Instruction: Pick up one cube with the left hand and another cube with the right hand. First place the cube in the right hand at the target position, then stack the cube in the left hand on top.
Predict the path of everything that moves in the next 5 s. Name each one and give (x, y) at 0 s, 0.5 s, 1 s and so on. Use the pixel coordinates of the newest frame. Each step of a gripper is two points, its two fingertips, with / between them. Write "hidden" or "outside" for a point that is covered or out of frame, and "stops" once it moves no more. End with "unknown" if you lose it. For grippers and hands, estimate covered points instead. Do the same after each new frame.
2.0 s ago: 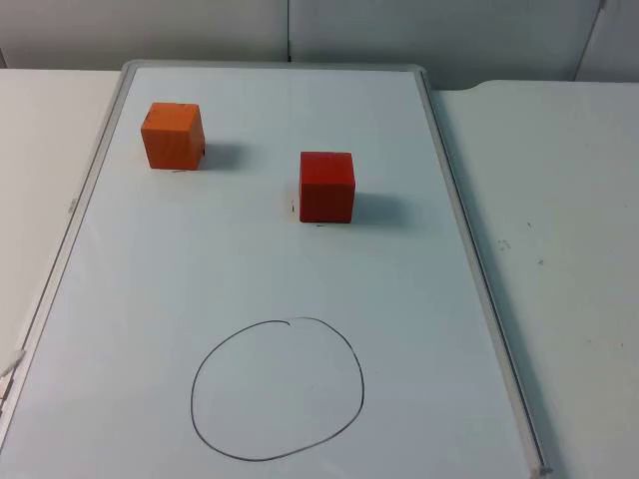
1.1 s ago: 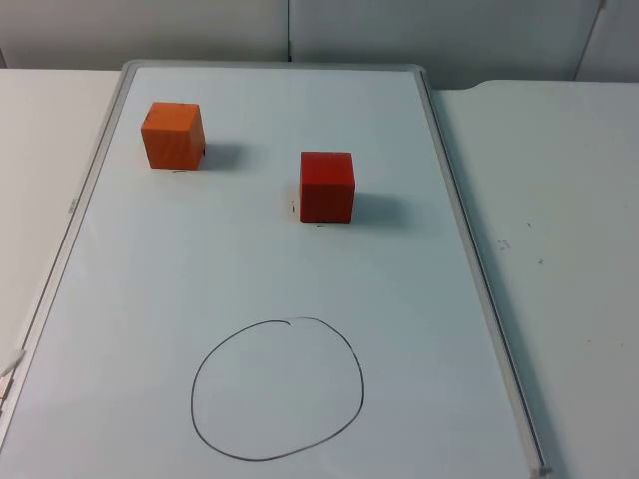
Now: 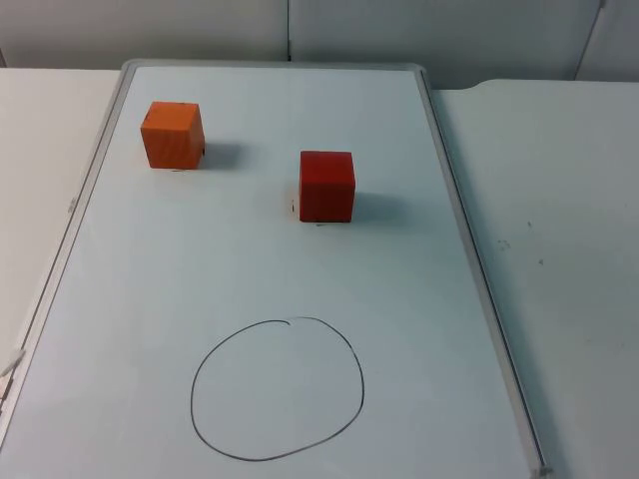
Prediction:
left gripper: outside (103, 82)/(202, 80) (129, 129)/(220, 124) (133, 137)/(211, 135) (136, 131)/(199, 132) outside outside outside outside outside outside

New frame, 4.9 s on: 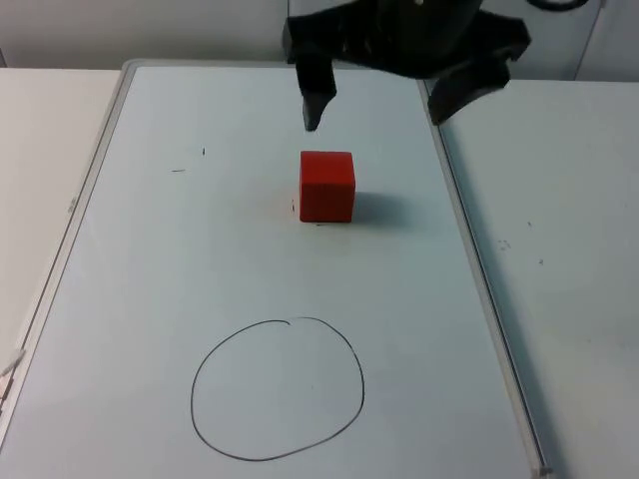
red cube: (326, 187) (326, 187) (326, 187) (335, 180) hidden hidden (635, 59) (621, 211) (434, 224) (315, 354) (277, 384)
right gripper: (310, 130)/(435, 123) (296, 150)/(407, 150) (281, 170)/(378, 177) (306, 186)/(366, 186) outside outside outside (636, 213)/(637, 254) (419, 212)/(461, 261) (289, 327)/(341, 391) (248, 364)/(297, 427)

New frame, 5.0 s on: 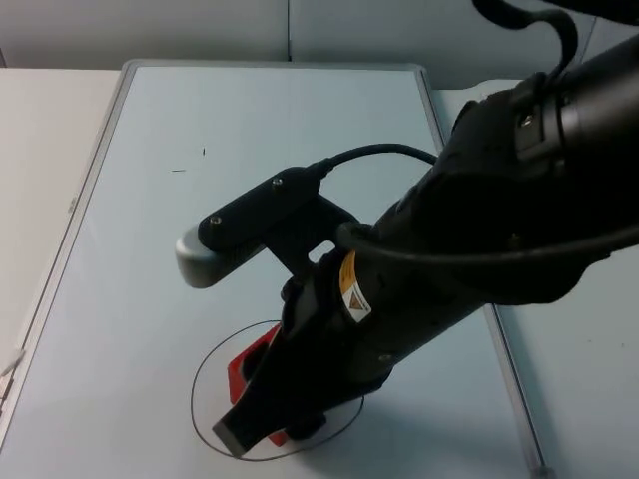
orange cube: hidden hidden hidden hidden hidden hidden hidden (25, 42) (90, 85) (231, 196) (297, 288)
red cube: (277, 384) (297, 371) stops
left gripper: outside outside outside outside outside outside outside (0, 65)/(42, 20) (47, 110)/(121, 75) (188, 226)/(262, 182) (271, 315)/(324, 264)
right gripper: (248, 364)/(297, 427) (264, 351)/(310, 411) (262, 353)/(312, 415) (270, 239)/(350, 284) (278, 124)/(389, 153) (285, 32)/(419, 48) outside outside outside outside outside

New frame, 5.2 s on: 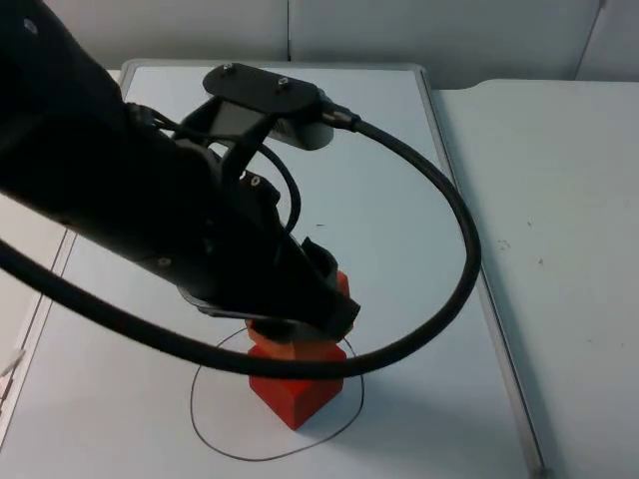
orange cube: (297, 312) (292, 325) (295, 335) stops
left gripper: (277, 336)/(326, 286) (272, 351)/(321, 300) (276, 364)/(330, 309) (291, 310)/(354, 242) (308, 218)/(375, 137) outside outside outside outside outside outside

